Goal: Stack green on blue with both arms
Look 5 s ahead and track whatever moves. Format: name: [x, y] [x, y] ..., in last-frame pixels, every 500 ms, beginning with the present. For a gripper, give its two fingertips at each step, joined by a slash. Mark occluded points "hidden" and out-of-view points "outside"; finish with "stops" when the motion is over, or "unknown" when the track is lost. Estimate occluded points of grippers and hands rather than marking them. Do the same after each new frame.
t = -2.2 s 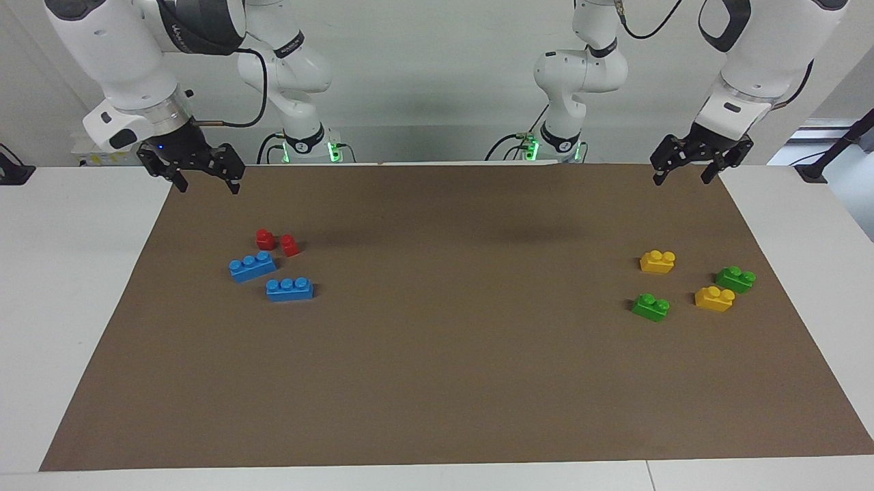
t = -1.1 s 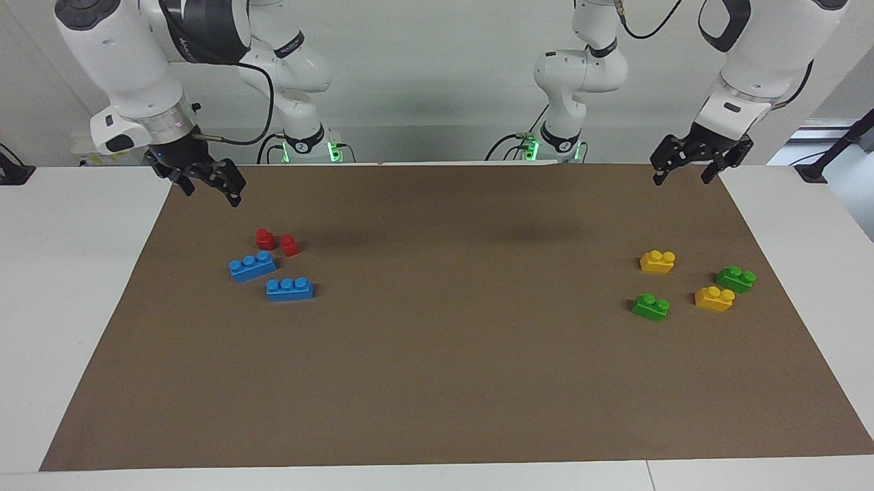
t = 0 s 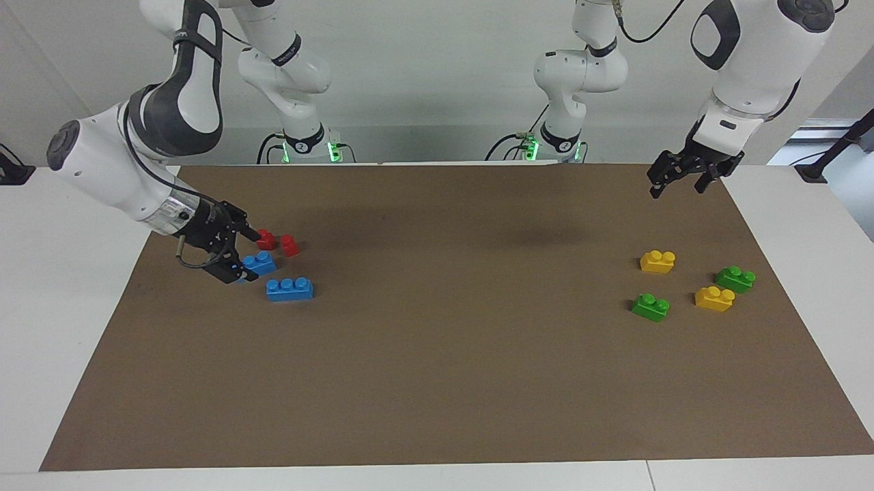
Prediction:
long blue brick: [289, 289] [289, 289] [289, 289] [289, 289] [289, 289] [289, 287] [312, 281] [402, 269] [458, 265] [475, 265] [473, 267]
green brick: [650, 307] [650, 307] [650, 307] [650, 307] [650, 307] [650, 307] [650, 307] [647, 307] [628, 286] [570, 265] [507, 253]
robot's left gripper: [657, 194]/[699, 189] [660, 226]/[695, 214] [663, 280]/[682, 255] [663, 309]/[671, 280] [656, 324]/[662, 295] [662, 325]/[667, 295] [658, 321]/[662, 301] [657, 317]/[659, 307] [646, 299]/[646, 287] [584, 276]/[581, 263] [519, 263]/[515, 252]
robot's right gripper: [259, 241]/[256, 277] [274, 258]/[270, 292] [277, 262]/[276, 296] [278, 269]/[277, 301] [276, 270]/[275, 302] [282, 281]/[281, 298] [286, 280]/[286, 292] [399, 267]/[400, 279] [453, 258]/[455, 270] [466, 264]/[467, 275] [464, 263]/[464, 274]

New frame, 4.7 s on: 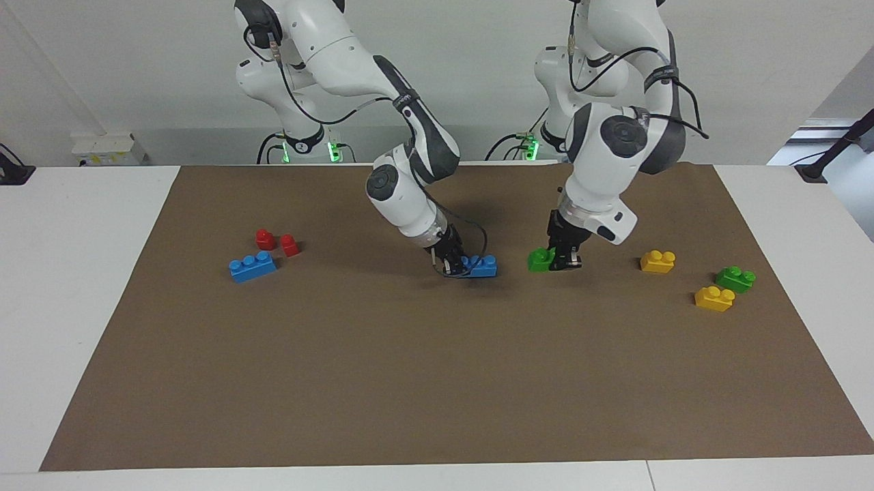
green brick: [544, 259] [496, 251] [482, 251] [479, 257] stops
robot's left gripper: [557, 270]/[554, 258] [502, 260]/[499, 249] [492, 260]/[489, 250] [489, 266]/[485, 256] [487, 270]/[484, 260] [510, 282]/[503, 254] [553, 276]/[547, 247] [601, 281]/[603, 252] [644, 274]/[665, 251] [669, 237]/[707, 226] [660, 205]/[704, 201]
robot's right gripper: [467, 262]/[468, 274] [464, 263]/[464, 274] [463, 263]/[463, 274] [463, 264]/[463, 275] [456, 266]/[455, 282] [442, 265]/[438, 297] [374, 266]/[374, 301] [267, 231]/[293, 251] [214, 180]/[256, 185] [196, 176]/[241, 181] [192, 183]/[237, 188]

